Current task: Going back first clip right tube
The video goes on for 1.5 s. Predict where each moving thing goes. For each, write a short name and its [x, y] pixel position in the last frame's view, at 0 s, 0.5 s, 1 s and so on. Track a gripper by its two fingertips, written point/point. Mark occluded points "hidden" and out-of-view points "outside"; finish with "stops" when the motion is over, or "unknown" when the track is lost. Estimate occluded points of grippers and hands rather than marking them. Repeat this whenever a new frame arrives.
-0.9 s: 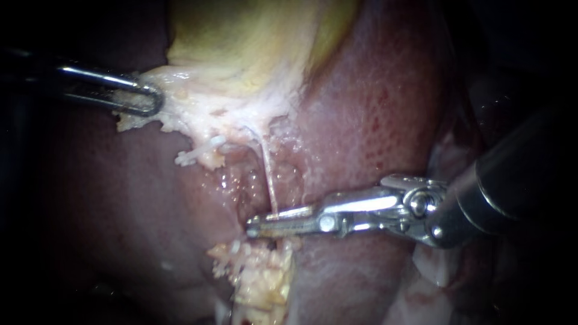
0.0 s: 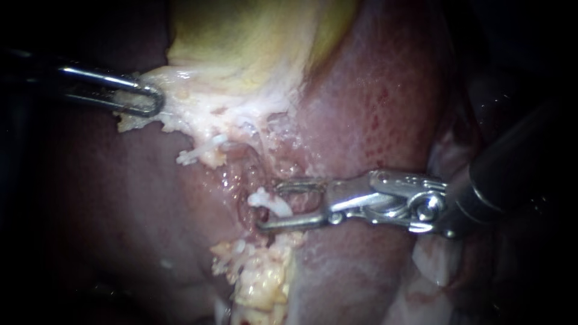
white surgical clip: [270, 201] [269, 204] [275, 206] [290, 208]
yellow-green gallbladder: [251, 60] [251, 60] [255, 61] [266, 65]
thin tissue tube: [267, 181] [267, 182] [275, 183] [293, 183]
left gripper: [163, 101]/[160, 108] [162, 101]/[159, 108] [176, 107]/[172, 115] [210, 123]/[206, 130]
right gripper: [275, 187]/[259, 227] [315, 176]/[310, 225] [341, 169]/[343, 224] [347, 168]/[350, 224]

